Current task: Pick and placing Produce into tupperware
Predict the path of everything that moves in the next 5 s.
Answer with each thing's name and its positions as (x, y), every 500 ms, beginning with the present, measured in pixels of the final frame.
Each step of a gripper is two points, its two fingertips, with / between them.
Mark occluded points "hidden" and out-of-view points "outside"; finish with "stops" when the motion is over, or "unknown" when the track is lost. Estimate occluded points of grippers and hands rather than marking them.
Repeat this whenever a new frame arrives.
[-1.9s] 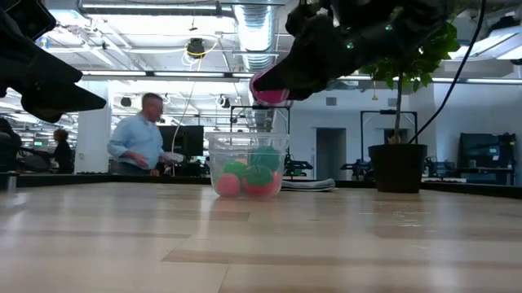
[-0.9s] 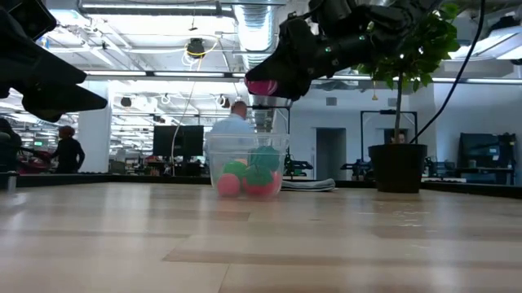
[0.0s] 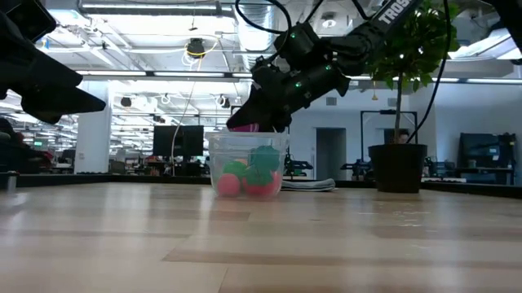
purple striped toy onion: (243, 127) (245, 134) (243, 137) (237, 149) stops
robot's left gripper: (104, 104)/(80, 81) (104, 103)/(81, 80) (104, 103)/(81, 80) (104, 103)/(81, 80) (112, 97)/(100, 78) (113, 98)/(99, 90) (141, 26)/(121, 13) (168, 19)/(154, 4) (174, 37)/(164, 26) (162, 46)/(152, 36) (158, 40)/(149, 30)
robot's right gripper: (230, 123)/(237, 132) (234, 138)/(241, 146) (231, 133)/(237, 142) (231, 119)/(237, 133) (260, 57)/(258, 80) (316, 7)/(302, 40) outside outside outside/(391, 8) outside/(404, 14) (432, 12)/(399, 40)

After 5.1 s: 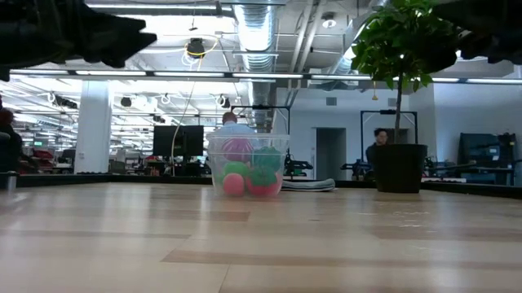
robot's left gripper: (157, 37)/(146, 27) (137, 20)/(126, 10) (123, 8)/outside outside (127, 6)/outside (127, 5)/outside (138, 48)/(128, 42) (139, 70)/(135, 63) (139, 59)/(134, 53) (144, 56)/(139, 49) (143, 70)/(133, 61)
robot's right gripper: (433, 11)/(400, 38) (454, 2)/(415, 31) (453, 8)/(414, 36) (453, 10)/(414, 36) (452, 15)/(414, 41) (453, 18)/(414, 44) (454, 35)/(414, 61) (438, 52)/(406, 76) (435, 50)/(404, 74) (437, 50)/(405, 73) (429, 54)/(402, 77)

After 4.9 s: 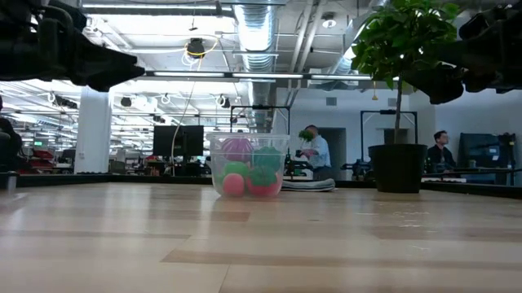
robot's left gripper: (144, 73)/(137, 65) (141, 70)/(128, 61) (139, 68)/(121, 59) stops
robot's right gripper: (430, 54)/(402, 77) (429, 54)/(402, 78) (430, 53)/(402, 78) (430, 53)/(402, 78) (430, 53)/(402, 79) (429, 52)/(402, 80) (429, 52)/(402, 80) (421, 60)/(401, 86) (432, 55)/(405, 76) (434, 65)/(404, 83) (437, 35)/(407, 58)

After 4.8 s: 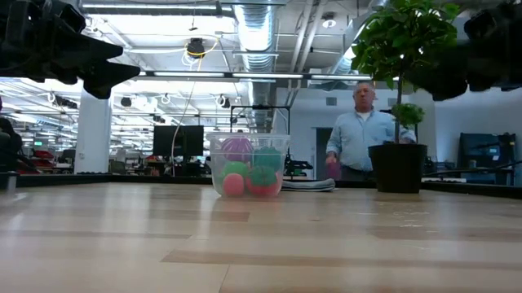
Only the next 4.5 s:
robot's right gripper: (433, 62)/(404, 81) (439, 43)/(408, 64) (445, 48)/(410, 67) (440, 54)/(408, 70) stops

